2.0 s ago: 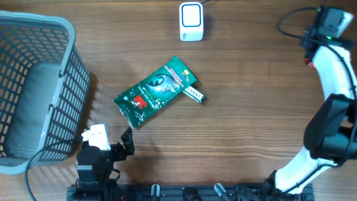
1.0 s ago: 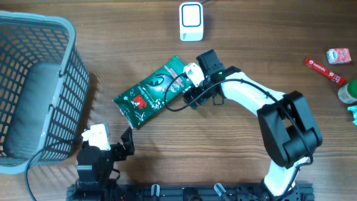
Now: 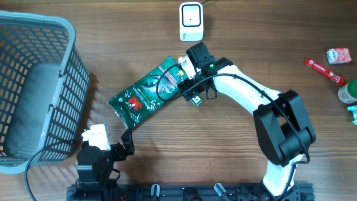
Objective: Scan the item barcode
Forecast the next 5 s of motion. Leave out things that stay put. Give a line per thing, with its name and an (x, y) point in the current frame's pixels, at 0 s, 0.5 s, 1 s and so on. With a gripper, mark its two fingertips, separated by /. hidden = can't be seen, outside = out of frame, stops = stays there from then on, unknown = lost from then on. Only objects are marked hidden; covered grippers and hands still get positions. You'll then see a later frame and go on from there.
small green and white box: (191, 95) (193, 97) (195, 99) (194, 84) (196, 60) hidden (191, 8) (207, 17) (250, 35) (294, 53) (320, 64)
robot's right gripper: (182, 93)/(199, 80) (181, 94)/(190, 87) (185, 99)/(188, 97) (183, 95)/(185, 94) (196, 22)/(200, 18) outside (181, 7)/(182, 4) outside (317, 58)/(337, 61) (213, 40)/(234, 49) (138, 67)/(157, 83)

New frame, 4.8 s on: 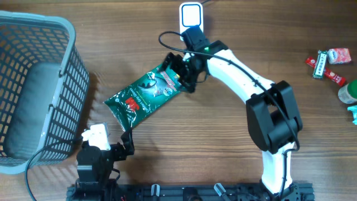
green 3M gloves packet: (147, 94) (170, 95) (188, 95) (186, 98) (180, 95) (163, 71) (159, 57) (160, 64) (188, 84) (208, 89) (222, 83)
robot's right gripper: (158, 72)/(177, 88) (142, 86)/(161, 97) (184, 78)/(209, 90) (181, 96)/(195, 102) (175, 97)/(176, 98) (157, 93)/(157, 92) (148, 67)/(147, 65) (174, 80)/(175, 80) (178, 90)/(201, 78) (191, 99)/(214, 92) (210, 93)/(218, 89)

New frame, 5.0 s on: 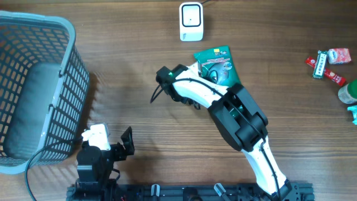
green 3M gloves packet: (222, 83) (178, 98) (194, 107) (190, 115) (191, 112) (200, 97) (214, 90) (228, 96) (201, 117) (194, 121) (187, 123)
robot's right gripper: (210, 93)/(218, 89) (179, 102)/(180, 102) (198, 108)/(198, 108) (194, 100)/(215, 97) (193, 109)/(193, 109) (230, 77)/(230, 77) (198, 106)/(199, 106) (216, 84)/(216, 84) (174, 131)/(193, 114) (184, 133)/(202, 115) (185, 129)/(185, 128)

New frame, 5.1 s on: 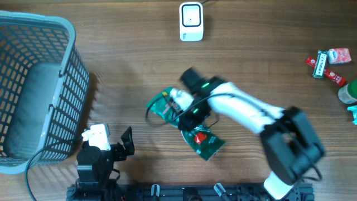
green 3M gloves packet: (186, 123) (170, 93) (167, 88) (172, 92) (170, 76) (177, 73) (183, 74) (217, 41) (202, 33) (208, 33) (220, 30)
robot's right gripper: (181, 128)/(182, 128) (173, 104)/(173, 103) (171, 90)/(171, 90) (169, 94)/(169, 94) (169, 85)/(168, 85) (181, 73)/(181, 73) (181, 88)/(182, 89) (208, 44)/(209, 43) (201, 36)/(202, 36) (210, 40)/(211, 40) (205, 40)/(206, 39)

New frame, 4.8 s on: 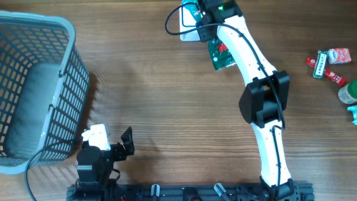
green 3M gloves packet: (212, 29) (237, 31) (298, 57) (315, 65) stops
small green and white box: (320, 64) (320, 64) hidden (339, 75) stops
red Nescafe stick sachet: (326, 71) (326, 71) hidden (347, 77) stops
small pink packet: (339, 56) (339, 56) hidden (352, 60) stops
robot's left gripper: (94, 131)/(122, 127) (94, 131)/(122, 127) (94, 131)/(122, 127) (94, 131)/(122, 127) (94, 131)/(122, 127) (94, 131)/(122, 127) (94, 131)/(122, 127) (94, 131)/(122, 127) (94, 131)/(122, 127) (92, 102)/(124, 105) (92, 103)/(124, 107)
robot's right gripper: (210, 31)/(211, 30) (224, 36)/(225, 36) (291, 55)/(294, 56) outside (332, 36)/outside (320, 86)/outside (268, 101)/(305, 94) (255, 103)/(285, 100) stops

